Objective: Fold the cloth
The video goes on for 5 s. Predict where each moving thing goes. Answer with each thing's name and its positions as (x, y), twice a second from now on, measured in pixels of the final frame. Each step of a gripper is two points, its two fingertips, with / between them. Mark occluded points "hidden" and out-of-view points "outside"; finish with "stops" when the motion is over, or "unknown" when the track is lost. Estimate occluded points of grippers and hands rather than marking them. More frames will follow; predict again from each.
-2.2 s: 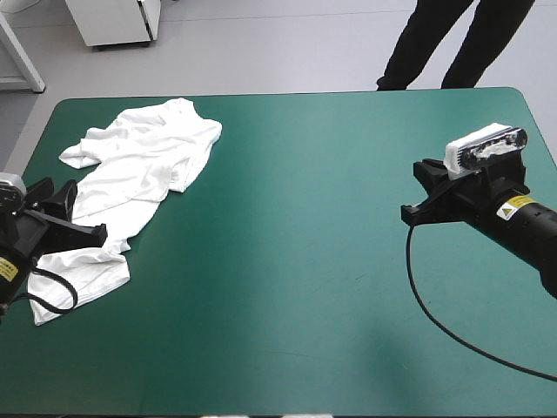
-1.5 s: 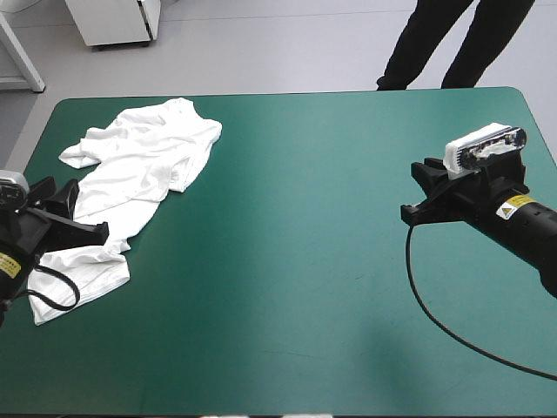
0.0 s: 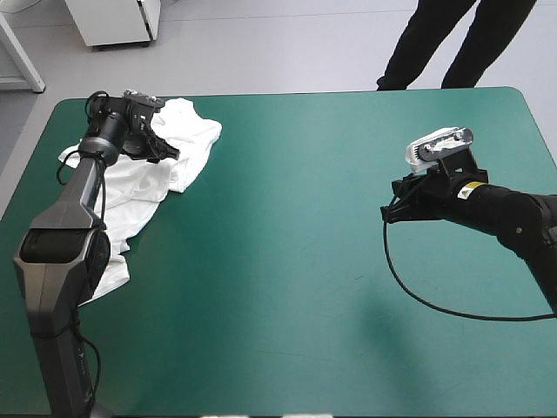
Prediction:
white t-shirt: (125, 193) (132, 196) (142, 199) (213, 225) (278, 249) stops
left gripper: (151, 152)/(164, 142) (164, 161)/(172, 155) (179, 173)/(183, 170) (283, 229)/(286, 226) (376, 280)/(381, 276) (318, 240)/(337, 227) (224, 239)/(244, 224) (151, 290)/(170, 273) (134, 309)/(151, 287) (131, 319)/(142, 293) (136, 314)/(145, 291)
right gripper: (393, 184)/(406, 178) (384, 193)/(397, 186) (376, 202)/(389, 194) (392, 215)/(405, 201) (407, 226)/(419, 207) (405, 229)/(415, 210) (398, 249)/(404, 231) (392, 275)/(399, 260) (394, 280)/(402, 264) stops

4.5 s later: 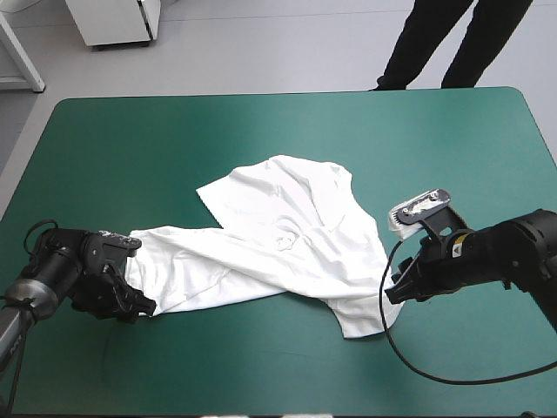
white t-shirt: (278, 250) (278, 250) (278, 250) (279, 250) (280, 250) (281, 249) (281, 250) (275, 230) (259, 177) (284, 199) (285, 233)
left gripper: (131, 320)/(141, 293) (136, 314)/(145, 291) (140, 311)/(148, 292) (142, 309)/(149, 295) (150, 306)/(152, 301) (150, 306)/(153, 301) (147, 306)/(149, 301) (127, 248)/(129, 244) (92, 165)/(94, 160) outside outside
right gripper: (394, 280)/(402, 264) (394, 280)/(402, 264) (399, 282)/(400, 263) (405, 287)/(396, 260) (396, 288)/(386, 264) (397, 289)/(392, 278) (398, 287)/(396, 282) (389, 211)/(388, 206) (445, 102)/(446, 95) outside outside

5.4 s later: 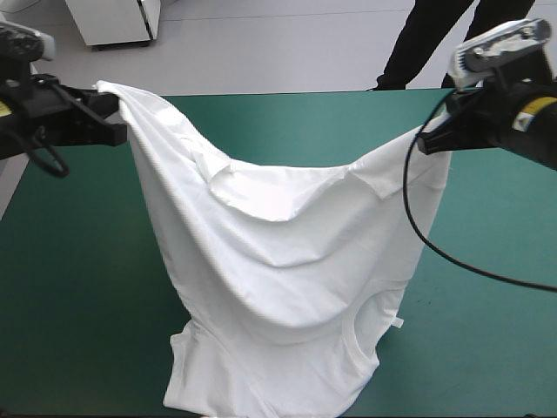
left gripper: (116, 103)/(115, 98) (170, 119)/(171, 115) (186, 140)/(188, 136) (185, 144)/(185, 126) (153, 171)/(160, 144) (152, 270)/(167, 241) (163, 317)/(180, 289) (174, 331)/(192, 306) (177, 322)/(189, 308) (183, 318)/(189, 311) (185, 317)/(189, 313)
right gripper: (446, 106)/(447, 101) (379, 135)/(378, 131) (377, 151)/(376, 146) (391, 149)/(388, 132) (416, 144)/(420, 125) (432, 249)/(426, 221) (437, 291)/(425, 259) (436, 295)/(424, 262) (409, 303)/(400, 271) (387, 309)/(384, 279) (373, 311)/(374, 284)

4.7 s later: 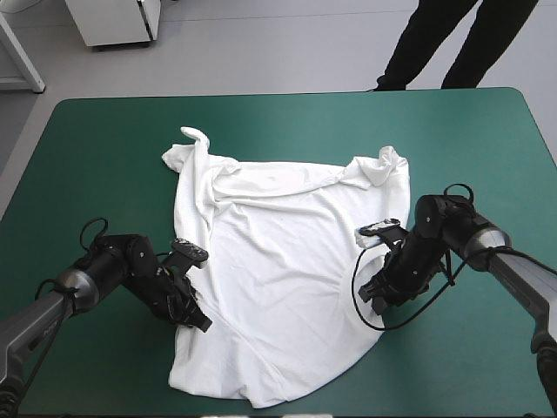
white t-shirt: (278, 265) (279, 265) (279, 264) (270, 236) (273, 195) (287, 196) (297, 211) (301, 222) (299, 235) (299, 241) (300, 243)
left gripper: (185, 317)/(189, 313) (185, 317)/(189, 313) (185, 317)/(189, 313) (178, 279)/(181, 274) (156, 209)/(158, 204) (85, 132)/(84, 125) (90, 97)/(88, 90) (185, 100)/(187, 96) (212, 109)/(215, 105) (220, 125)/(223, 121) (217, 132)/(223, 121)
right gripper: (379, 312)/(379, 282) (371, 309)/(372, 288) (371, 305)/(370, 298) (369, 252)/(368, 247) (392, 167)/(392, 161) (491, 85)/(492, 79) (495, 54)/(495, 48) (392, 76)/(392, 71) (384, 106)/(384, 101) (385, 125)/(384, 120) (400, 122)/(398, 112)

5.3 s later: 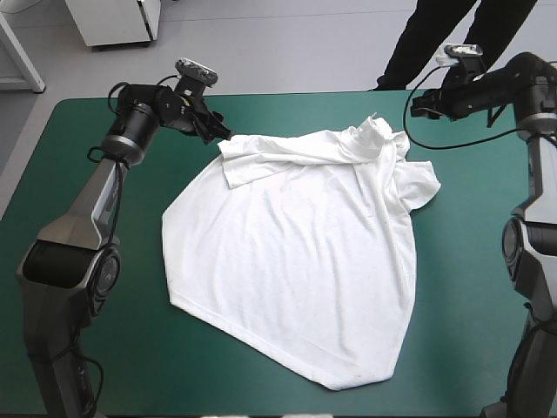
white t-shirt: (300, 244) (300, 244) (300, 244) (300, 244) (300, 244) (300, 244) (300, 244) (300, 244) (300, 244) (299, 244) (288, 201)
left gripper: (210, 138)/(221, 117) (170, 151)/(183, 130) (150, 203)/(164, 177) (164, 217)/(178, 195) (174, 215)/(185, 198) (179, 213)/(185, 206) (180, 213)/(184, 208) (180, 213)/(184, 209) (181, 213)/(185, 209) (176, 209)/(181, 206) (155, 164)/(158, 160)
right gripper: (417, 116)/(415, 100) (435, 118)/(434, 104) (436, 246)/(426, 214) (440, 288)/(426, 253) (439, 292)/(425, 256) (420, 320)/(421, 287) (412, 317)/(413, 287) (406, 307)/(403, 280) (402, 301)/(397, 281) (397, 295)/(393, 287) (409, 202)/(408, 198)

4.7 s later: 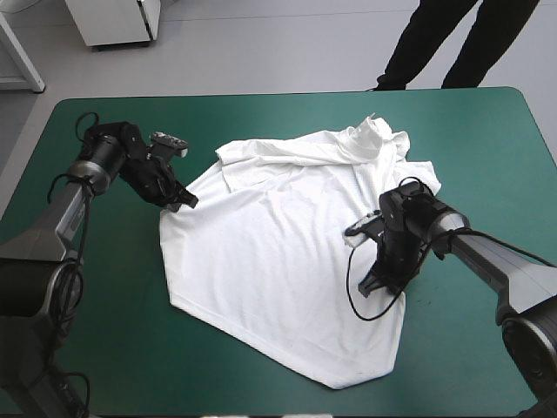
white t-shirt: (298, 244) (284, 182) (306, 211) (274, 253) (262, 256) (260, 250) stops
left gripper: (174, 207)/(178, 204) (146, 145)/(148, 140) (57, 93)/(55, 86) (95, 91)/(93, 85) (149, 115)/(150, 110) (190, 138)/(193, 134) (189, 149)/(193, 135) (160, 207)/(168, 182) (143, 249)/(152, 226) (145, 259)/(151, 244) (146, 269)/(151, 263)
right gripper: (394, 293)/(392, 288) (416, 161)/(416, 156) (511, 105)/(514, 96) (443, 113)/(445, 106) (394, 144)/(394, 139) (367, 173)/(366, 169) (369, 171)/(367, 156) (399, 203)/(390, 175) (416, 243)/(402, 212) (412, 268)/(397, 238) (407, 293)/(392, 264)

